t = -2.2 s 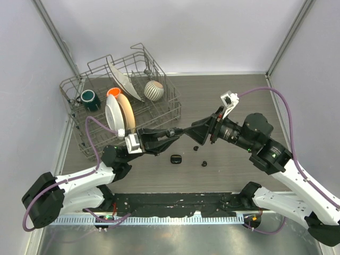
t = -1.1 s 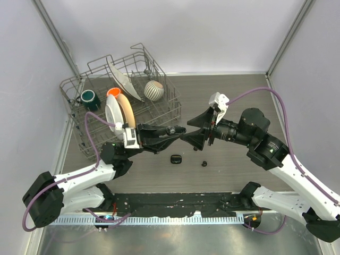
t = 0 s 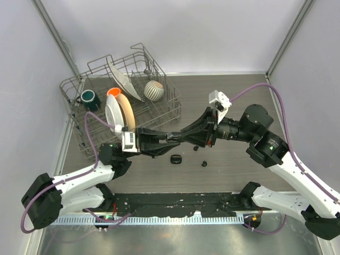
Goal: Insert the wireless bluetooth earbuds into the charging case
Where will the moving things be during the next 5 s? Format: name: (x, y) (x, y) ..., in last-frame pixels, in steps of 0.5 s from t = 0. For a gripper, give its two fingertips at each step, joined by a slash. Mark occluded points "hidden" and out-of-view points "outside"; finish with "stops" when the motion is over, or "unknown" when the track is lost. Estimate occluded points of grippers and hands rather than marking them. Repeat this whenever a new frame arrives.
black earbud charging case: (175, 137) (174, 137) (173, 139) (173, 139) (172, 136) (170, 135) (169, 135) (166, 130) (158, 125) (153, 123) (153, 123)
robot's left gripper: (179, 136)/(179, 142) (178, 136)/(179, 142) (176, 137)/(177, 144) (175, 138)/(176, 145) (174, 135)/(176, 141) (172, 134)/(174, 140) (171, 134)/(173, 141) (168, 128)/(171, 134) (161, 124)/(164, 128) (155, 123)/(158, 127) (155, 123)/(158, 127)
robot's right gripper: (179, 135)/(180, 130) (176, 130)/(177, 127) (175, 129)/(176, 129) (174, 129)/(175, 130) (174, 126)/(176, 128) (175, 124)/(178, 126) (177, 121)/(181, 123) (201, 119)/(211, 122) (210, 147)/(219, 150) (207, 161)/(212, 165) (205, 161)/(209, 163)

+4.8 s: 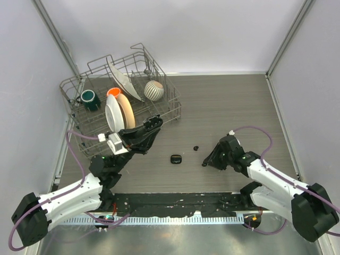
black earbud charging case: (153, 123) (153, 123) (154, 123) (154, 123) (156, 124) (159, 125) (162, 125) stops
black earbud: (204, 164) (203, 164) (203, 164) (202, 159) (196, 129) (179, 112) (164, 121) (163, 125) (162, 126) hidden hidden
robot's left gripper: (155, 123)/(158, 127) (155, 123)/(158, 127) (155, 123)/(159, 127) (155, 123)/(159, 127) (156, 123)/(160, 127) (162, 125)/(166, 129) stops
robot's right gripper: (205, 161)/(210, 163) (206, 161)/(210, 163) (205, 161)/(207, 163) (204, 161)/(204, 161) (201, 124)/(201, 125) (176, 111)/(176, 111) (168, 120)/(168, 120) (166, 125)/(166, 125) (164, 127)/(165, 127) stops

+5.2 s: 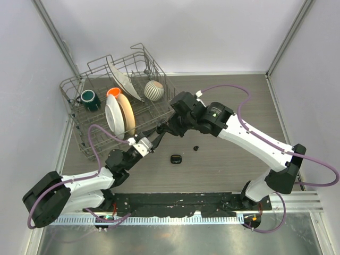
black earbud charging case: (162, 128) (161, 127) (159, 124) (156, 122) (151, 119) (147, 119) (145, 119) (144, 119) stops
black earbud: hidden hidden hidden (159, 119) (154, 117) (151, 117) (149, 117) (147, 117) stops
robot's left gripper: (163, 126)/(166, 129) (162, 124)/(165, 128) (160, 123)/(164, 126) (156, 120)/(160, 124) (150, 119)/(155, 123) (147, 118)/(151, 122) (145, 118)/(150, 122) stops
robot's right gripper: (162, 127)/(165, 129) (159, 125)/(165, 130) (165, 117)/(171, 122) (197, 104)/(203, 108) (205, 142)/(209, 143) (191, 143)/(194, 143) (192, 143)/(196, 143) (193, 145)/(196, 145) (194, 146)/(197, 146) (196, 147)/(199, 147) (198, 147)/(200, 148)

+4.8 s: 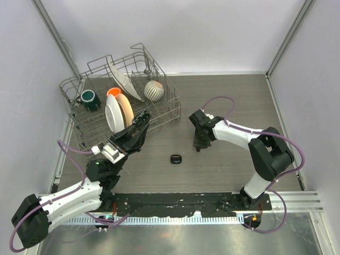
black earbud charging case: (142, 118) (142, 118) (143, 119) (147, 119) (150, 120) (150, 120) stops
black earbud: (146, 116) (146, 116) (147, 117) (150, 117) (153, 118) (153, 118) (154, 118) hidden hidden hidden hidden
black earbud: (198, 150) (202, 151) (196, 145) (176, 125) (163, 113) (161, 115) (159, 118) (156, 118) (153, 119) (152, 121) (150, 124)
robot's left gripper: (143, 119)/(147, 122) (143, 119)/(148, 123) (143, 119)/(147, 123) (147, 119)/(152, 123) (150, 120)/(154, 123) (150, 120)/(155, 123) (151, 120)/(155, 123) (151, 120)/(156, 123) (152, 120)/(156, 124) stops
robot's right gripper: (198, 147)/(200, 148) (201, 149)/(202, 149) (204, 149)/(205, 149) (189, 114)/(189, 114) (160, 107)/(160, 108) (156, 110)/(157, 111) (161, 115)/(161, 116) (159, 115)/(160, 116) (156, 116)/(156, 117) (158, 116)/(158, 117) (159, 118)/(160, 121)

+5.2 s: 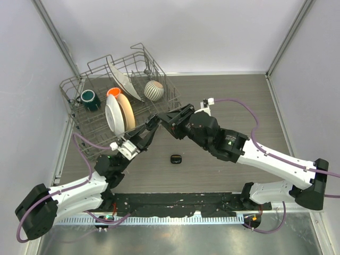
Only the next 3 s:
black earbud charging case: (152, 122) (154, 124) (156, 127) (163, 130) (181, 137) (195, 147) (198, 153)
robot's left gripper: (153, 120)/(157, 124) (152, 120)/(156, 124) (157, 124)/(161, 129) (163, 127)/(167, 132) (181, 134)/(183, 139) (197, 154)/(200, 156) (197, 155)/(205, 156)
robot's right gripper: (159, 115)/(163, 122) (164, 107)/(173, 111) (150, 108)/(162, 106) (162, 122)/(170, 120) (215, 117)/(228, 123) (219, 121)/(232, 128) (221, 121)/(234, 128)

